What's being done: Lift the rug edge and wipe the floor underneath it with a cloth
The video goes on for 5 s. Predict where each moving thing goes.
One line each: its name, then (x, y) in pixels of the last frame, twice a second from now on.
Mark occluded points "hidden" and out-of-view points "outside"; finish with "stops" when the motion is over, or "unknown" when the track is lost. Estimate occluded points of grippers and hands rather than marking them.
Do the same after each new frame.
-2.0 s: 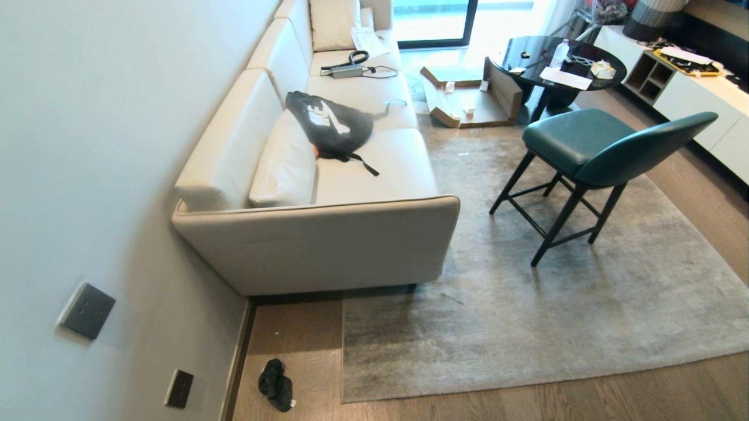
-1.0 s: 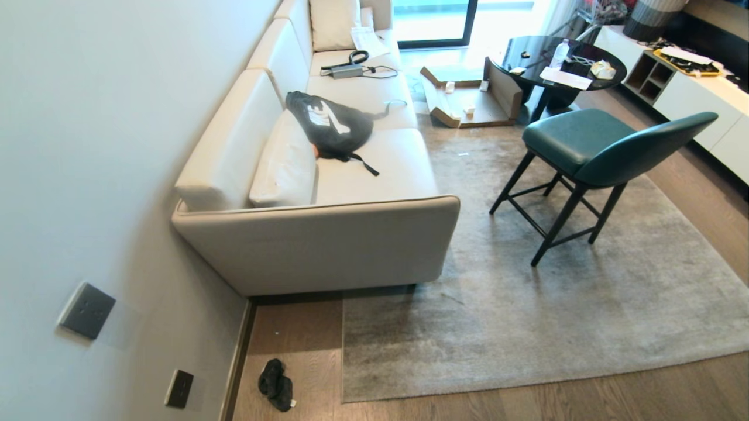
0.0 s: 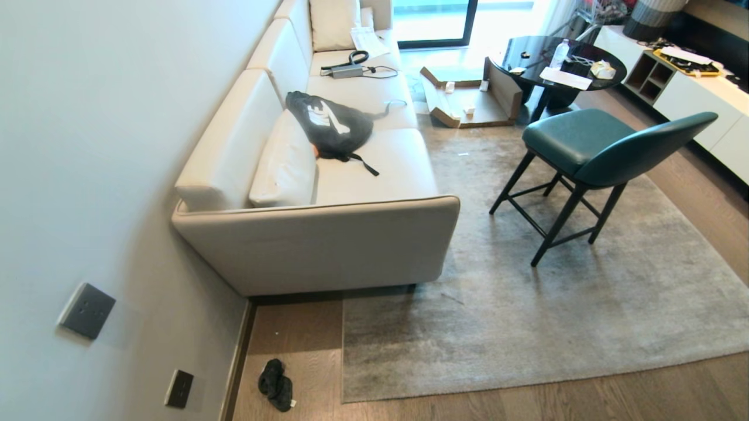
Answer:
dark gray cloth: (275, 385) (275, 385) (274, 384) (270, 381) (265, 378) (258, 373) (251, 368) (246, 365) (240, 361) stops

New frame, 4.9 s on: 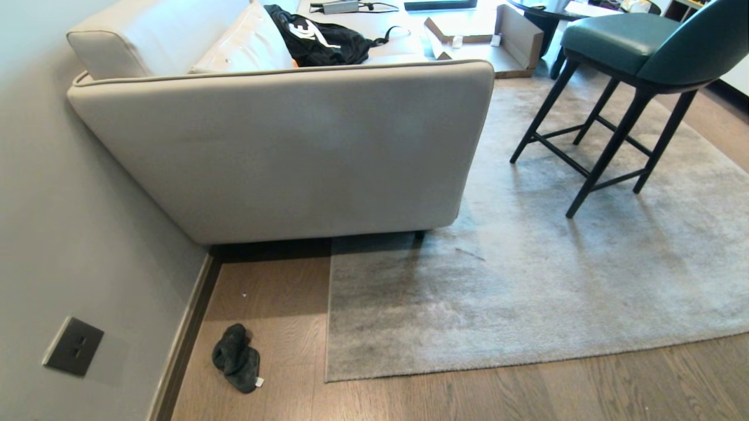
dark gray cloth: (236, 358) (236, 358) (236, 358) (234, 349) (231, 336) (225, 322) (218, 308) (211, 295) (200, 283) (187, 272) (172, 261)

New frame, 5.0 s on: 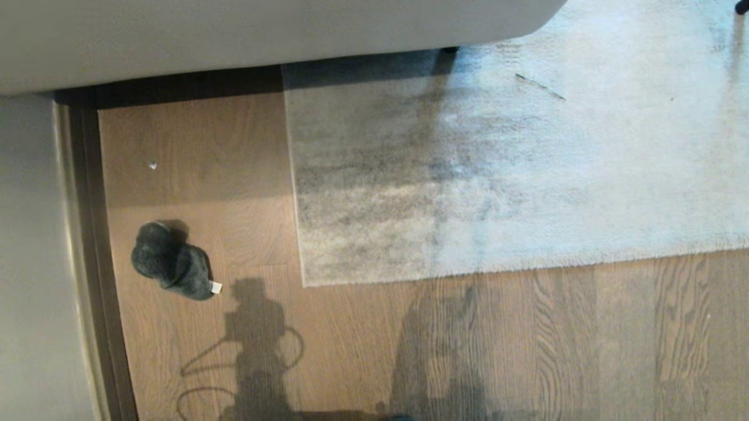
dark gray cloth: (172, 261) (152, 251) (131, 244) stops

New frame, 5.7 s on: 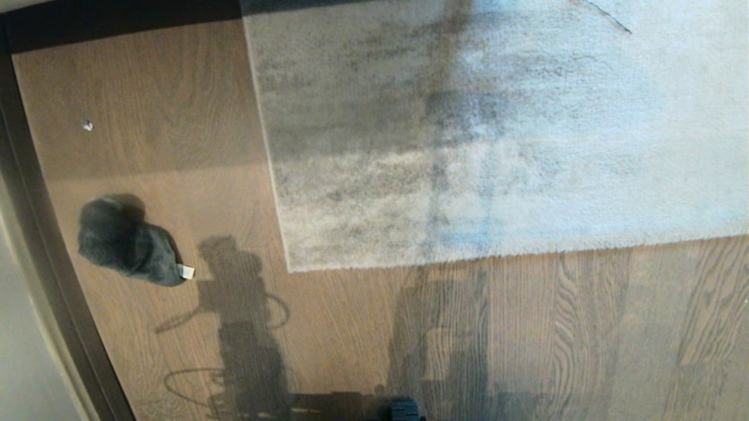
robot's left gripper: outside outside outside outside (42, 254) (88, 228) (91, 231) (97, 229) (108, 232) (114, 243) (112, 248)

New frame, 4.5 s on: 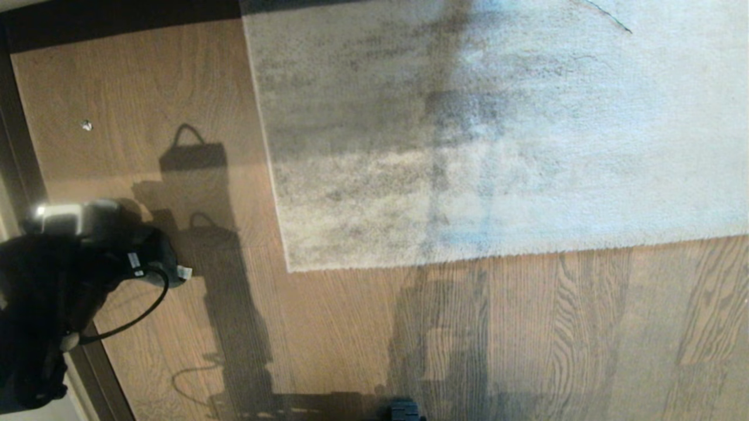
dark gray cloth: (131, 244) (134, 247) (118, 241) (98, 239) (91, 250) (87, 305) (77, 402) (73, 413) stops
robot's left gripper: (115, 243) (111, 247) (74, 244) (42, 250) (59, 255) (17, 330) outside outside stops

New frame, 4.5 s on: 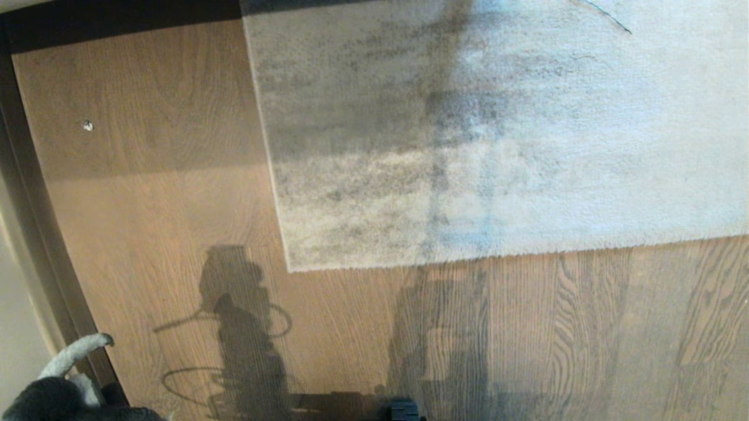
robot's right gripper: outside outside outside outside (724, 395) outside (544, 402) (500, 372) (501, 354) (471, 316) (450, 289)

